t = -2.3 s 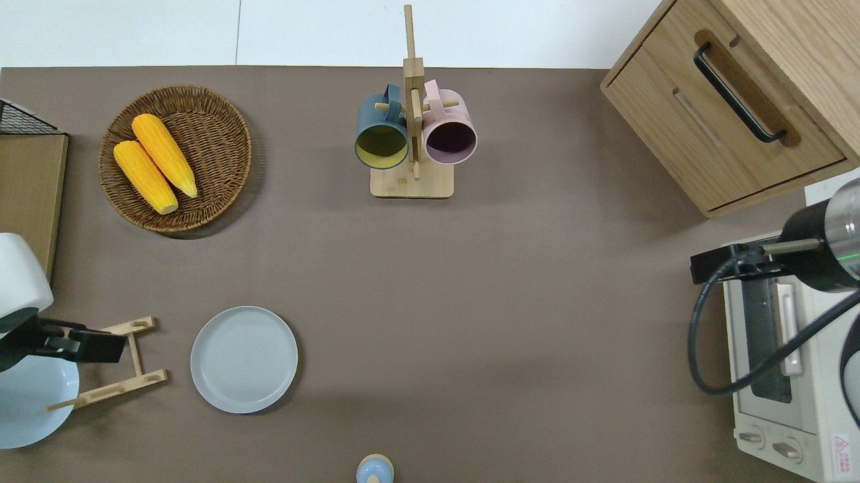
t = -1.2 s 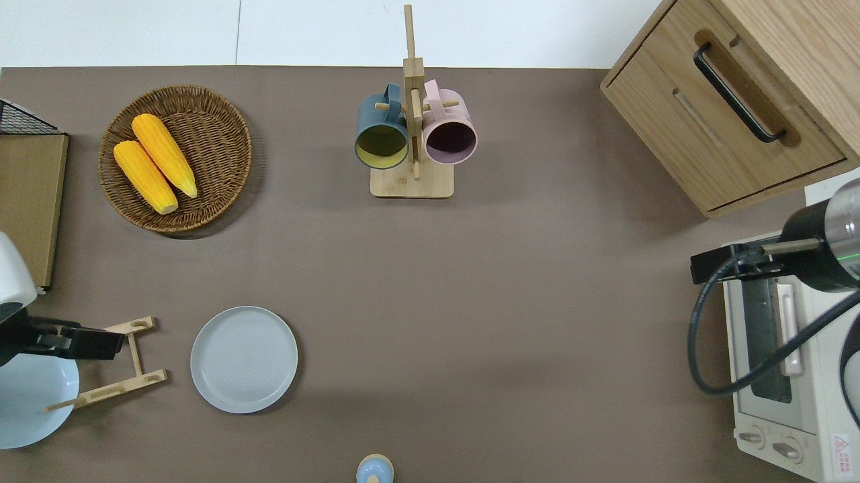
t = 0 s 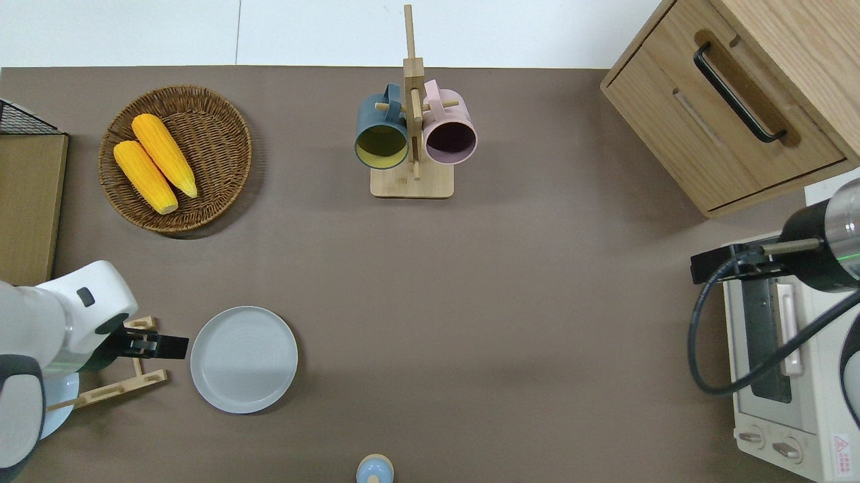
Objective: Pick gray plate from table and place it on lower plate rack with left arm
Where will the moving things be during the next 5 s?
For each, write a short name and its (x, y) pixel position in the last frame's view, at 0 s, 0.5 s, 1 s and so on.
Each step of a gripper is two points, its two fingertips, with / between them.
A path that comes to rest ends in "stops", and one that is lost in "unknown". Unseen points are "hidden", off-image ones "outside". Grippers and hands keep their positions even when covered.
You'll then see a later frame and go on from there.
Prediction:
gray plate: (245, 360) (245, 360) (245, 360) (245, 360) (246, 363) (251, 372) (255, 380) (249, 384) (227, 384) (176, 385) (94, 390)
robot's left gripper: (183, 348)/(124, 342) (210, 367)/(156, 361) (222, 369)/(171, 364) (228, 369)/(179, 364) (237, 365)/(190, 360) (226, 360)/(207, 358) (222, 368)/(222, 368) (207, 374)/(207, 374) (189, 374)/(189, 374) (125, 373)/(125, 373) (24, 382)/(24, 382)

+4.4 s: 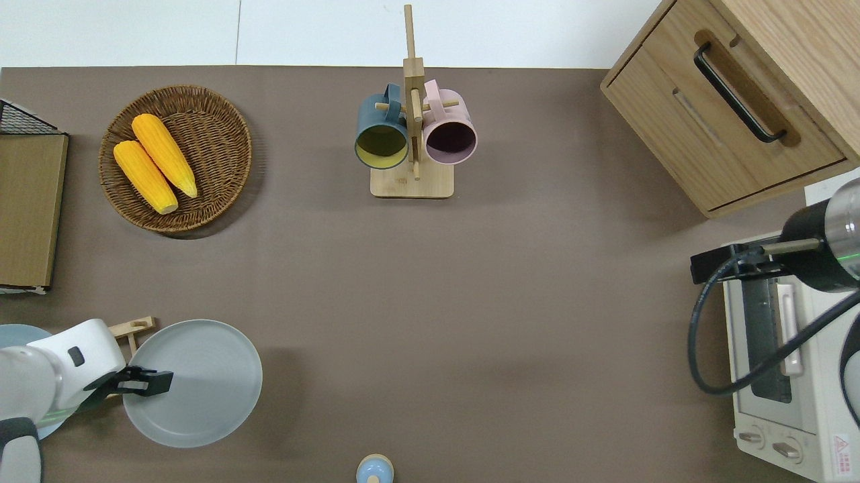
gray plate: (192, 384) (111, 389) (43, 395) (17, 401) (35, 402) hidden hidden hidden hidden hidden hidden
robot's left gripper: (140, 373)/(140, 373) (41, 381)/(41, 381) outside outside outside outside outside outside (9, 387)/(9, 387) (24, 386)/(23, 387) (48, 386)/(0, 395)

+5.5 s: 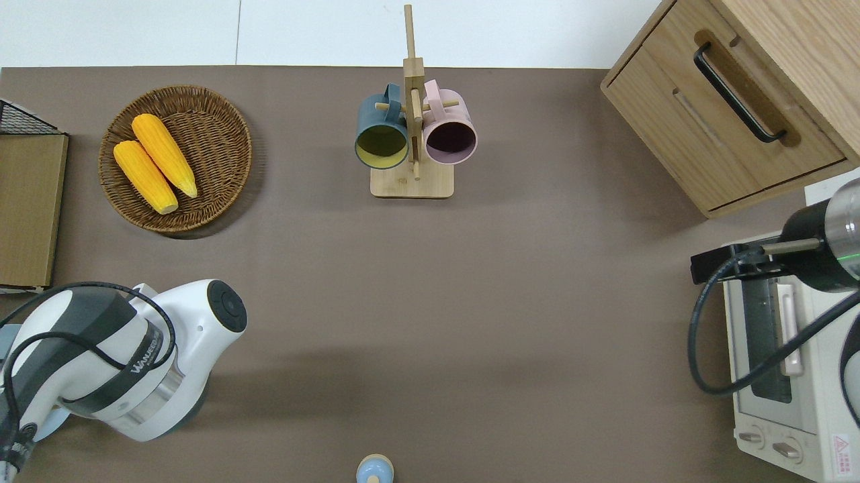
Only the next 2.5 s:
robot's left gripper: (59, 380)/outside (81, 361)/outside (159, 368)/(72, 385) (178, 361)/(86, 367) (147, 363)/(66, 343) (102, 359)/(27, 329)

